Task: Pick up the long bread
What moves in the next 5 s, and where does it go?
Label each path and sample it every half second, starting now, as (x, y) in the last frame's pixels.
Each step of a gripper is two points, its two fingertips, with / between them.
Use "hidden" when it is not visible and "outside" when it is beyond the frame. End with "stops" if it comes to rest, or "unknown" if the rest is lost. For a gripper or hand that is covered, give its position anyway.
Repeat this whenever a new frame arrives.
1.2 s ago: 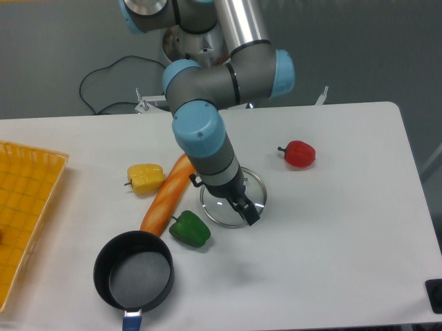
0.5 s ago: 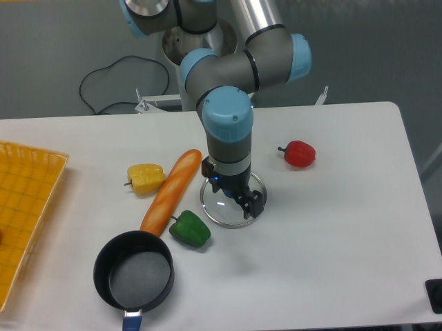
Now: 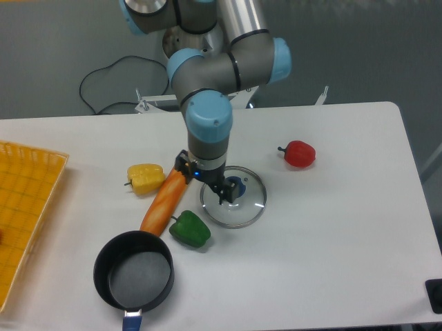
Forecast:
gripper: (223, 199)/(192, 180) (190, 198)/(157, 183) (178, 199)/(147, 186) (177, 199)/(146, 185) (178, 198)/(147, 185) (176, 205)/(146, 192) (180, 207)/(149, 194) (182, 205)/(152, 192) (181, 205)/(152, 192) (169, 201)/(169, 201) (170, 200)/(170, 200)

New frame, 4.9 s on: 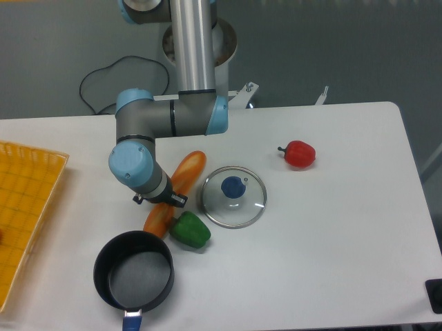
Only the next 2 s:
long bread loaf: (175, 195) (181, 191) (188, 187) (195, 182) (204, 174)
black pot with blue handle: (134, 273) (134, 271) (134, 270) (135, 263) (135, 241)
gripper: (170, 200)/(170, 200) (176, 195)/(176, 195) (182, 193)/(182, 193) (191, 182)/(191, 182) (201, 173)/(201, 173)

